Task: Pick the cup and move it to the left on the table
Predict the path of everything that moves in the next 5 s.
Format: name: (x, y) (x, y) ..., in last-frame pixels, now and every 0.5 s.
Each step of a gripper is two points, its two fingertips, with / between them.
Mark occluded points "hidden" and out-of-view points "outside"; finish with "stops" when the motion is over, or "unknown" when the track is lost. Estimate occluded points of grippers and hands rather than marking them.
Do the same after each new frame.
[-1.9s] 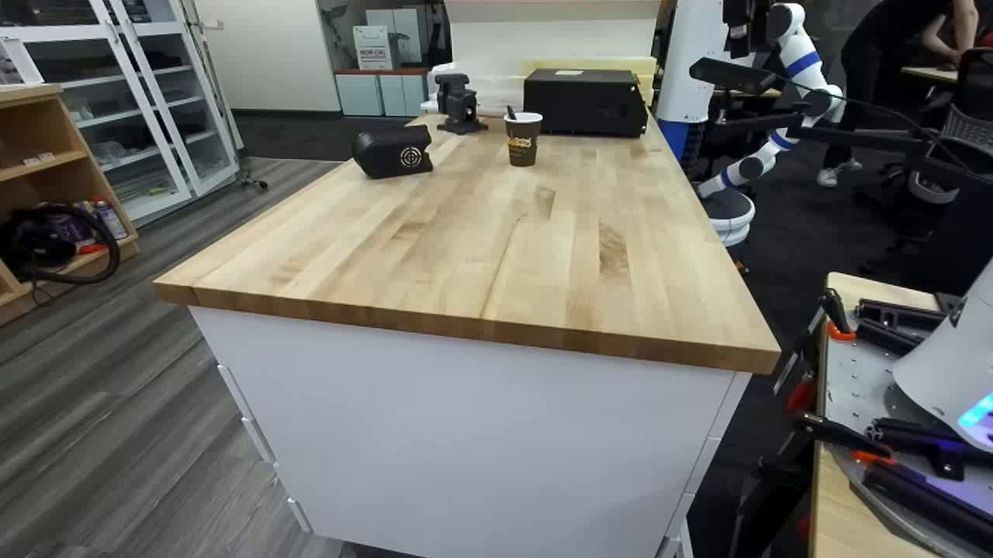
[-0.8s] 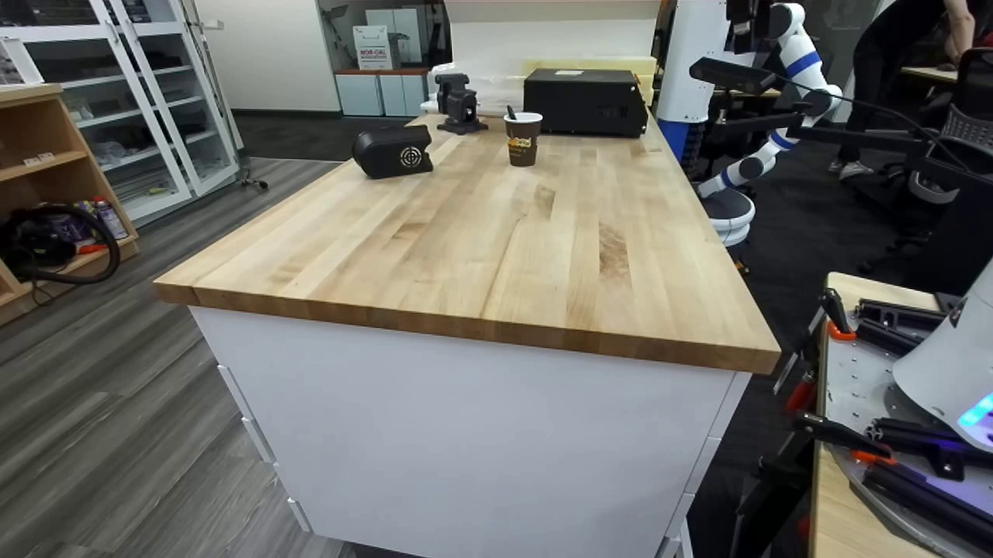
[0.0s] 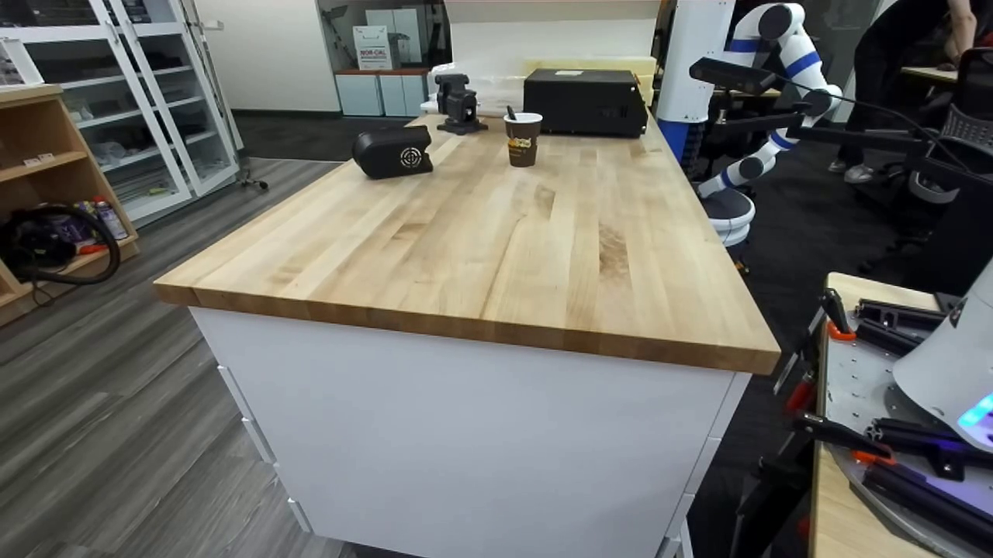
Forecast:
gripper: outside outside (612, 32)/(607, 32) (589, 42)/(587, 44) (562, 50)/(562, 57) (555, 45)/(554, 56) (537, 42)/(531, 61) (527, 68)/(517, 80) (530, 77)/(520, 91) (525, 100)/(515, 110) (528, 133)/(520, 137)

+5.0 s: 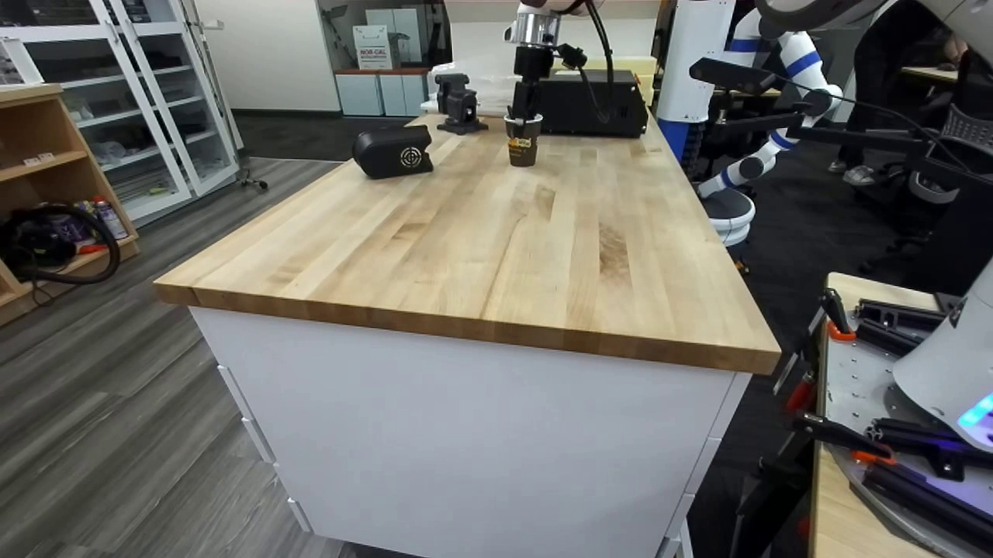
brown paper coffee cup with a black pen: (523, 139) (531, 138) (532, 142) (530, 146) (518, 144) (496, 130) (467, 129) (446, 164) (453, 186) (471, 201) (505, 210)
gripper: (528, 133)/(520, 137) (531, 145)/(527, 147) (530, 139)/(529, 140) (529, 141)/(529, 142) (519, 146)/(518, 147) (498, 124)/(498, 124) (465, 117)/(465, 118) (445, 164)/(445, 165) (439, 194)/(439, 195) (470, 202)/(470, 203) (510, 211)/(510, 213)

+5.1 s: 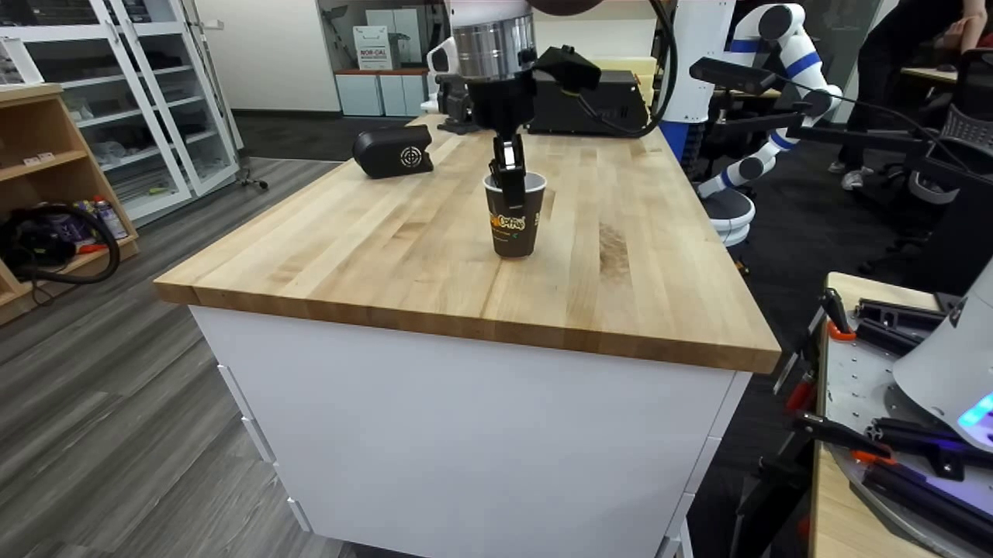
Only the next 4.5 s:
brown paper coffee cup with a black pen: (514, 214) (531, 224) stops
gripper: (516, 216)/(516, 218) (533, 227)/(533, 229) (544, 225)/(546, 236) (542, 204)/(548, 231) (525, 173)/(535, 208) (523, 125)/(524, 166) (572, 117)/(563, 147) (641, 95)/(636, 110) (664, 82)/(657, 94) (666, 84)/(660, 95)

